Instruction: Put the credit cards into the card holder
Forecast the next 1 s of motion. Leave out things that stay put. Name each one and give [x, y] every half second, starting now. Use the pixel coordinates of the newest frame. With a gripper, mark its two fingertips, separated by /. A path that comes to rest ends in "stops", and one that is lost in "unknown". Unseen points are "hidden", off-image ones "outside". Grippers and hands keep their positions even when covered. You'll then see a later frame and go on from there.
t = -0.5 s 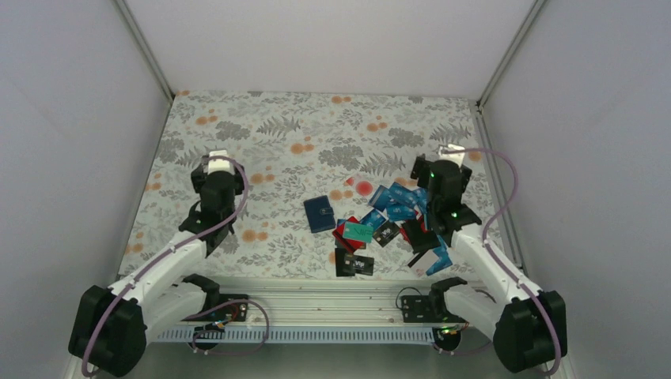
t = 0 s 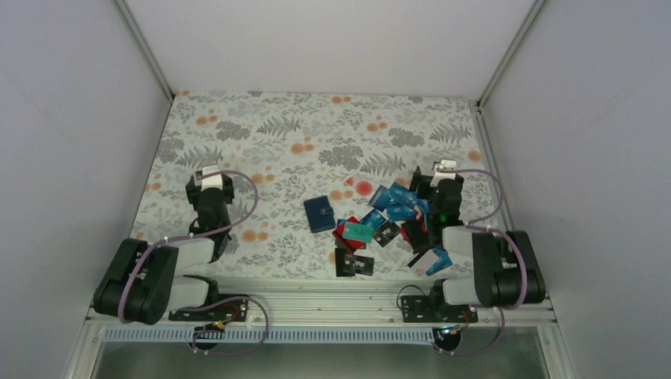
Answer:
robot's left gripper: [193, 176]/[219, 172] [194, 166]/[227, 164] [196, 164]/[230, 163]

